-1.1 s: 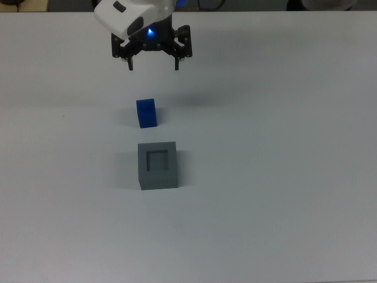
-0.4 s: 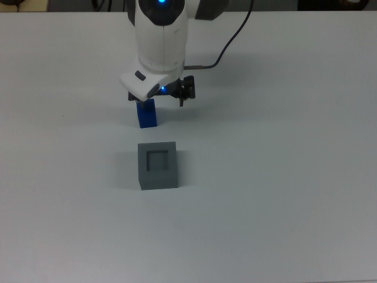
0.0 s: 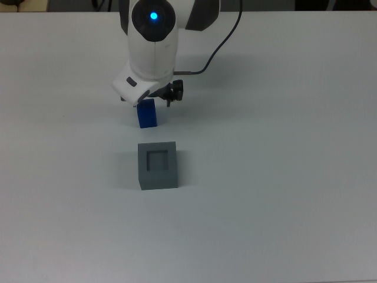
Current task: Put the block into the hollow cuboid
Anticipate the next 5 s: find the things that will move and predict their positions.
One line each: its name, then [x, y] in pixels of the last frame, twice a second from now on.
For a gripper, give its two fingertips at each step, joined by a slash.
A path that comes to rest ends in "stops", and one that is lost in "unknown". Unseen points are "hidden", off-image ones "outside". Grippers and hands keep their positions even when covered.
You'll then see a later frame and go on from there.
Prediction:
blue block: [147, 113] [151, 117] [150, 119] [149, 124] [150, 143] [154, 152] [156, 152] [157, 153] [156, 161] [156, 160] [156, 155]
gripper: [137, 105]/[168, 104] [142, 113]/[161, 113] [141, 114]/[159, 115] [138, 111]/[160, 112] [139, 144]/[160, 145] [142, 147]/[163, 149] [146, 147]/[167, 148] [146, 150]/[167, 148] [145, 158]/[167, 157] [145, 158]/[166, 156] [142, 150]/[168, 147]

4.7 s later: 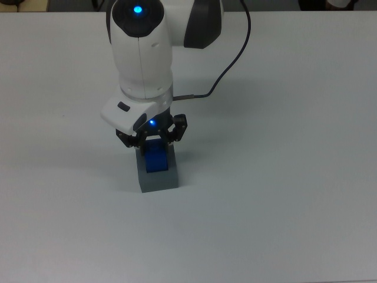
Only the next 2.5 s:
gripper: [144, 153]/[166, 150] [135, 143]/[172, 139] [130, 87]/[171, 87] [122, 45]/[165, 47] [120, 45]/[163, 47] [115, 43]/[158, 45]

